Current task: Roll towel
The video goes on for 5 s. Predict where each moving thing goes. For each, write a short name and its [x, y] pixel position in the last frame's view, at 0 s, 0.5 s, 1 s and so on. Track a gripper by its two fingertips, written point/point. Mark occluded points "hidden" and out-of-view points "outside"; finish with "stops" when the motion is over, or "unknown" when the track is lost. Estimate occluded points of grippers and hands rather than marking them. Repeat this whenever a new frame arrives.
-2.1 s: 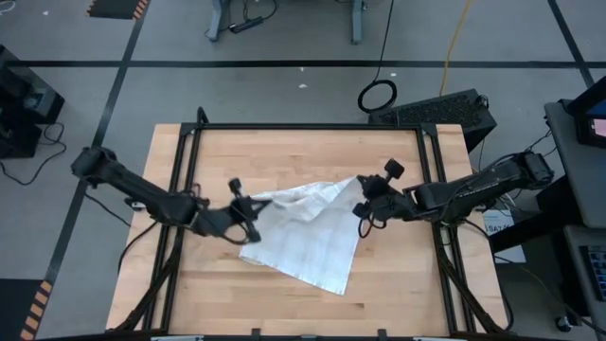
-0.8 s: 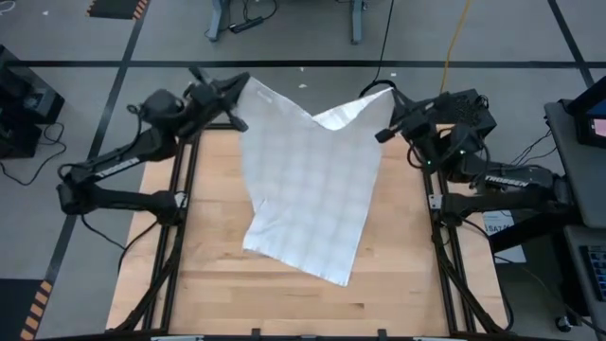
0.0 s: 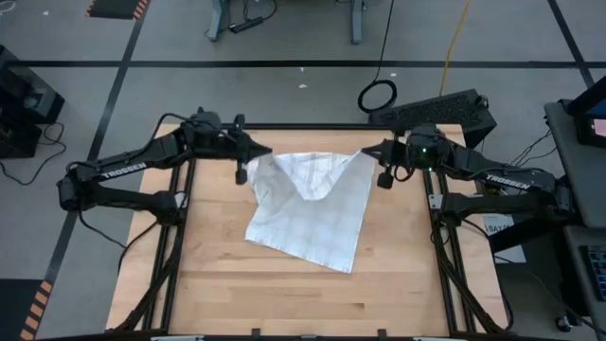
white plaid towel: [310, 207] [310, 203] [310, 201] [311, 200] [311, 201] [309, 202] [308, 209] [307, 215] [307, 215] stops
robot's left gripper: [272, 147]/[272, 147] [258, 112]/[259, 113] [251, 184]/[254, 194] [247, 219]/[251, 230] [245, 227]/[252, 243] [253, 230]/[254, 232] [248, 241]/[248, 242] [253, 238]/[253, 254] [249, 237]/[249, 250] [248, 246]/[248, 247] [265, 247]/[264, 249]
robot's right gripper: [361, 149]/[361, 149] [358, 131]/[358, 131] [353, 131]/[353, 131] [353, 134]/[353, 134] [354, 137]/[354, 137] [354, 138]/[354, 138] [355, 141]/[355, 141] [357, 144]/[357, 144] stops

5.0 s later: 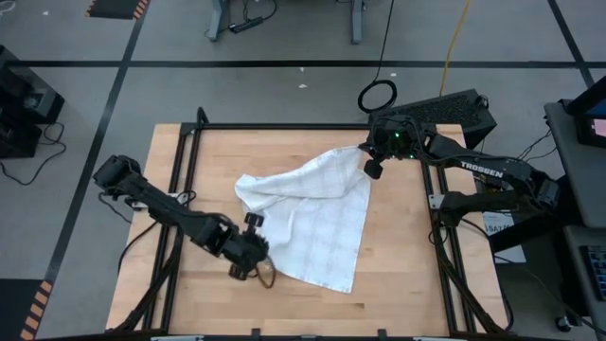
white plaid towel: [310, 219] [310, 219] [309, 221] [308, 223] [308, 224] [305, 228] [303, 231] [301, 234] [300, 235] [298, 239] [296, 242]
robot's left gripper: [265, 247]/[264, 249] [252, 238]/[249, 250] [245, 246]/[244, 259] [258, 239]/[257, 248] [238, 255]/[238, 255] [247, 262]/[246, 266] [241, 274]/[241, 276] [235, 250]/[235, 252] [253, 190]/[254, 193] [271, 183]/[273, 187] [266, 182]/[268, 190]
robot's right gripper: [358, 146]/[358, 146] [360, 147]/[360, 147] [360, 148]/[360, 148] [360, 149]/[360, 149] [360, 149]/[360, 149] [361, 151]/[361, 151] [361, 151]/[361, 151] [361, 150]/[361, 150] [358, 152]/[358, 152] [347, 193]/[347, 193] [355, 222]/[355, 222]

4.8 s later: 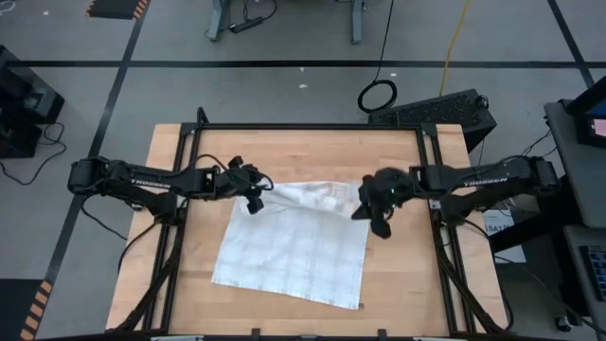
robot's left gripper: [264, 177]/[268, 185] [263, 185]/[266, 194] [271, 214]/[271, 215] [268, 224]/[268, 232] [241, 190]/[249, 200] [251, 204]/[255, 212] [253, 237]/[253, 238] [263, 244]/[262, 260] [261, 254]/[255, 263] [258, 245]/[252, 253] [257, 240]/[251, 248]
robot's right gripper: [352, 218]/[352, 218] [356, 228]/[356, 228] [359, 244]/[359, 244] [364, 257]/[364, 257] [362, 255]/[362, 255] [361, 254]/[361, 254] [360, 251]/[360, 251] stops

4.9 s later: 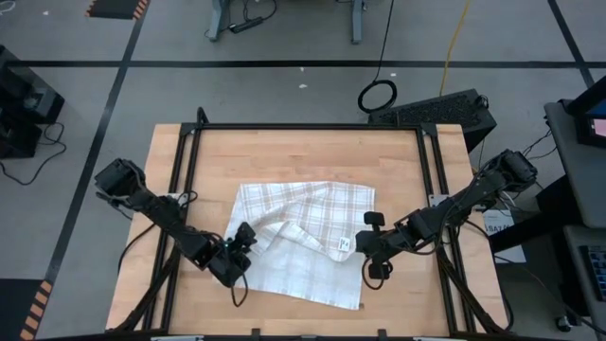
robot's left gripper: [257, 241]/[251, 249] [260, 244]/[256, 249] [264, 244]/[264, 245] [253, 201]/[253, 201] [247, 184]/[248, 184] [246, 225]/[247, 225] [248, 223]/[248, 224] [251, 213]/[254, 222] [255, 208]/[259, 216] [256, 212]/[258, 219] [244, 209]/[247, 215]
robot's right gripper: [356, 251]/[356, 251] [355, 249]/[355, 249] [365, 246]/[365, 246] [353, 215]/[353, 215] [366, 181]/[366, 181] [357, 222]/[357, 222] [352, 231]/[352, 231] stops

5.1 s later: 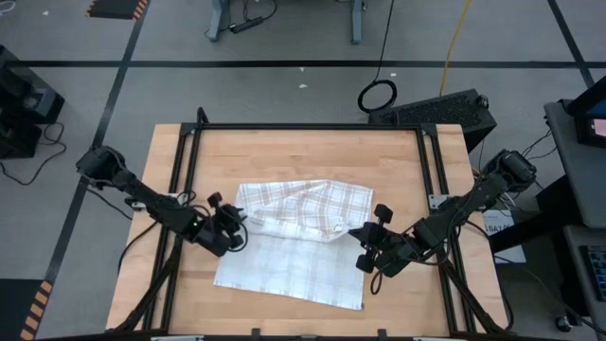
white plaid towel: [297, 242] [297, 242] [297, 240] [297, 238] [299, 222] [299, 203] [299, 188] [299, 187] [299, 199] [299, 207] [300, 209]
robot's left gripper: [245, 210]/[248, 217] [246, 212]/[249, 218] [249, 214]/[249, 215] [255, 163]/[255, 163] [247, 121]/[247, 121] [247, 91]/[247, 91] [228, 86]/[228, 86] [230, 91]/[230, 91] [239, 136]/[239, 136] [239, 178]/[239, 178] [243, 177]/[243, 178]
robot's right gripper: [349, 232]/[349, 232] [349, 232]/[349, 232] [349, 231]/[349, 231] [358, 183]/[358, 183] [385, 148]/[385, 148] [371, 111]/[371, 111] [370, 85]/[370, 85] [371, 88]/[371, 88] [368, 144]/[368, 144] [368, 181]/[368, 181] [372, 175]/[372, 175]

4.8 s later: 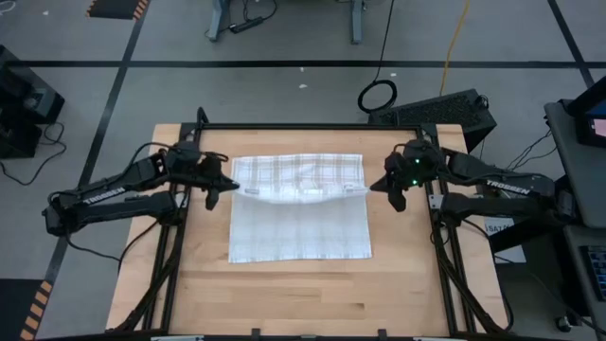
white plaid towel: [299, 208] [301, 209] [301, 210] [300, 210] [300, 211] [300, 211] [300, 213] [300, 216] [299, 219] stops
robot's left gripper: [239, 185]/[239, 185] [243, 177]/[243, 177] [239, 173]/[239, 173] [233, 178]/[233, 178] [234, 184]/[234, 184] [236, 191]/[236, 191] [234, 203]/[234, 203] [238, 204]/[238, 204] [235, 204]/[235, 204] [237, 208]/[237, 208] [239, 215]/[239, 215]
robot's right gripper: [370, 187]/[370, 187] [380, 173]/[380, 173] [383, 183]/[383, 183] [381, 199]/[381, 199] [375, 213]/[375, 213] [373, 224]/[373, 224] [374, 231]/[374, 231] [369, 232]/[369, 232] [373, 241]/[373, 241] [371, 256]/[371, 256] [368, 265]/[368, 265]

